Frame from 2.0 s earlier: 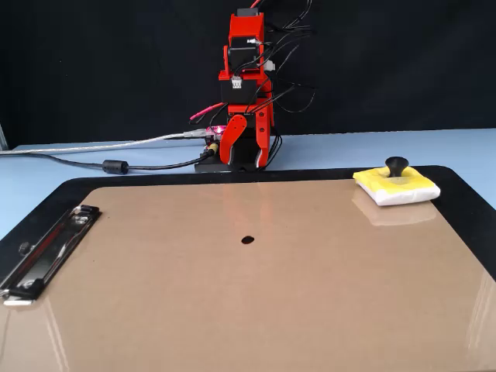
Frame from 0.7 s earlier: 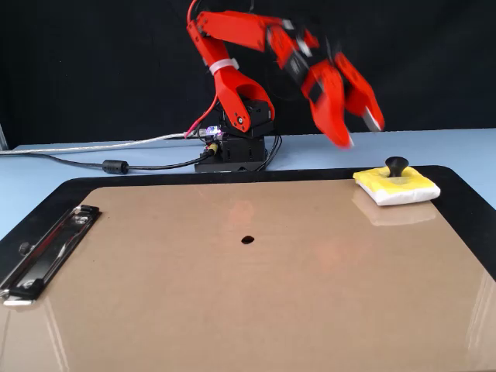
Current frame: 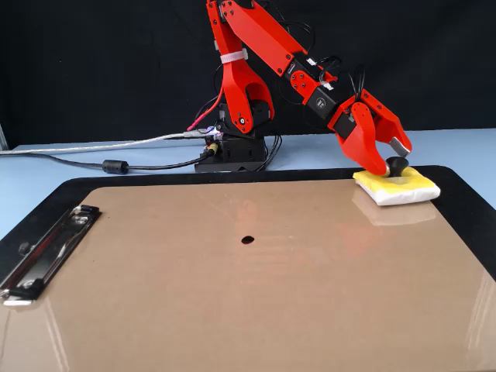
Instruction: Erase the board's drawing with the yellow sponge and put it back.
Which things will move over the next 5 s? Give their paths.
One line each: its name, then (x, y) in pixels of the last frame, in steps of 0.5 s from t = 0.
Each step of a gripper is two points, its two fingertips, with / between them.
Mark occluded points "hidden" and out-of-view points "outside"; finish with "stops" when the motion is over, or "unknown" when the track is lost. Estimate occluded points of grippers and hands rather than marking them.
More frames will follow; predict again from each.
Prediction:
yellow sponge with black knob: (396, 184) (396, 184) (391, 184) (335, 171) (258, 185) (249, 195) (240, 209) (238, 224) (240, 223) (243, 220) (245, 218)
red robot gripper: (386, 174)/(408, 153) (399, 184)/(419, 166) (392, 185)/(405, 170) (328, 171)/(348, 162) (242, 186)/(266, 183) (233, 196)/(258, 194) (223, 208)/(249, 206) (220, 222)/(247, 222) (222, 222)/(249, 221) (226, 219)/(253, 217) (229, 215)/(257, 214)

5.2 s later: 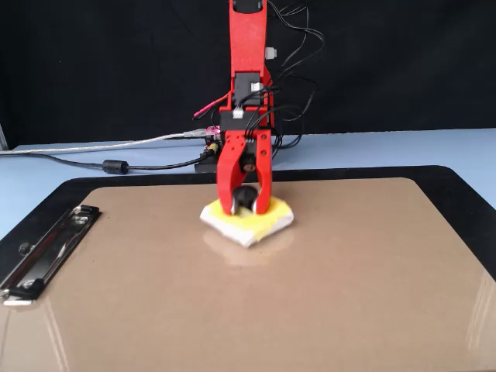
yellow sponge with black knob: (246, 217) (247, 242) (242, 231) (253, 220) (260, 212) (254, 211) (238, 207) (236, 178) (270, 162) (326, 155) (392, 149)
red robot gripper: (231, 214)/(258, 212) (230, 239)/(259, 238) (225, 227)/(253, 226) (237, 218)/(264, 216) (246, 210)/(271, 208) (240, 209)/(264, 207) (223, 204)/(248, 204) (220, 175)/(246, 175) (256, 162)/(281, 157) (319, 159)/(341, 148) (395, 155)/(412, 140)

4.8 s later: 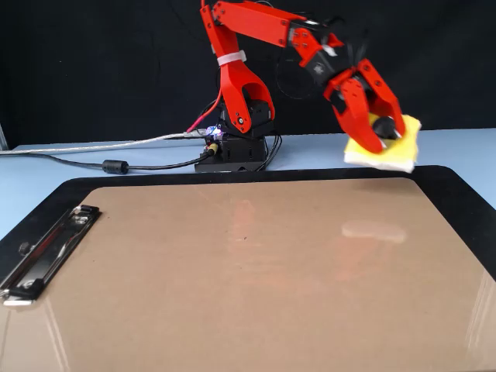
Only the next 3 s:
yellow sponge with black knob: (383, 143) (398, 157) (402, 175) (404, 180) stops
red robot gripper: (381, 151)/(401, 136) (403, 158)/(418, 144) (409, 163)/(421, 149) (371, 120)/(392, 108) (256, 144)/(290, 142) (223, 160)/(257, 162) (226, 161)/(257, 163)

